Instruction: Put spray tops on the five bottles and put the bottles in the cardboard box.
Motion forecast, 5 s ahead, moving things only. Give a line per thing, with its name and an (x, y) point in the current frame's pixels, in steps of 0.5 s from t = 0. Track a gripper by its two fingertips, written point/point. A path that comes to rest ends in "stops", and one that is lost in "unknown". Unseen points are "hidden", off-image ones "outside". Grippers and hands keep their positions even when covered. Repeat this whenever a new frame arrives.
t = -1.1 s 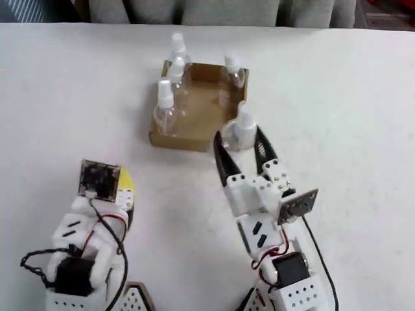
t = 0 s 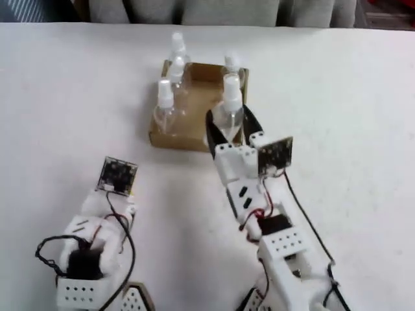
clear spray bottle: (228, 115) (230, 107) (226, 97) (230, 95) (234, 97) (232, 98) (231, 101) (231, 105) (231, 107) stops
right gripper: (209, 110)/(243, 105) (213, 101)/(244, 97) (209, 90)/(238, 85) (213, 87)/(242, 84) (217, 89)/(246, 86) (217, 90)/(244, 87) (217, 95)/(244, 90) (216, 101)/(245, 97) (215, 107)/(249, 102) (214, 111)/(255, 104) (219, 108)/(263, 102)

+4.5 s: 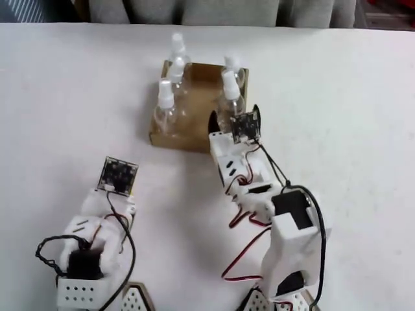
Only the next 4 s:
left gripper: (130, 189)/(124, 187) (130, 189)/(124, 187) (130, 189)/(124, 187) (130, 189)/(124, 187) (130, 189)/(124, 187) (130, 189)/(124, 187) (130, 189)/(124, 187) (130, 190)/(124, 189) (130, 198)/(124, 197)
right gripper: (214, 111)/(255, 104) (219, 108)/(263, 102) (225, 104)/(271, 99) (242, 113)/(282, 111) (263, 126)/(294, 127) (270, 144)/(281, 145) (273, 166)/(279, 167) (271, 192)/(278, 194) (277, 209)/(283, 211)

